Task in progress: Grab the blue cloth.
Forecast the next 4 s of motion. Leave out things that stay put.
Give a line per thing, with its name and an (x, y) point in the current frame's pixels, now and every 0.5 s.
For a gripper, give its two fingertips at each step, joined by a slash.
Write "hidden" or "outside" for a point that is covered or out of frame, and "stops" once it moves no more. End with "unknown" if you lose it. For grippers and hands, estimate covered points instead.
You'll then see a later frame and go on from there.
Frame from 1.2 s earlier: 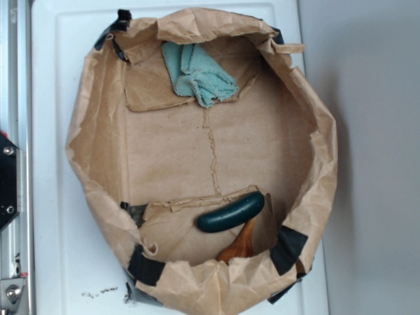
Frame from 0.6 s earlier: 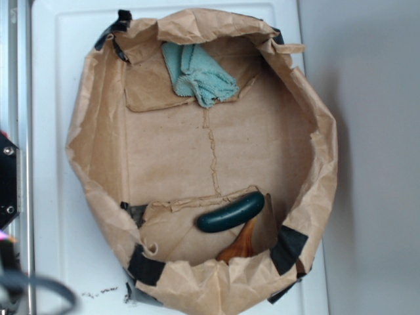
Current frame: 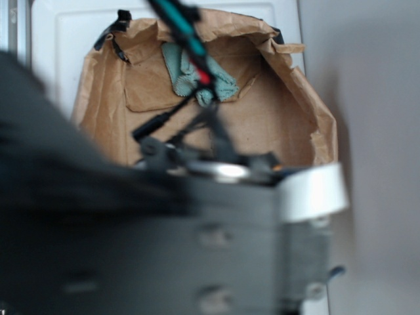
light blue cloth: (198, 73) hidden (198, 73) (197, 73) (194, 72) (190, 71) (188, 71) hidden hidden
robot gripper: (156, 182)/(224, 262) (154, 91)/(235, 161) (135, 71)/(223, 125) (129, 67)/(218, 110) (135, 66)/(215, 101) (141, 66)/(213, 92) (149, 68)/(207, 86) (162, 75)/(195, 86) (169, 79)/(188, 85)

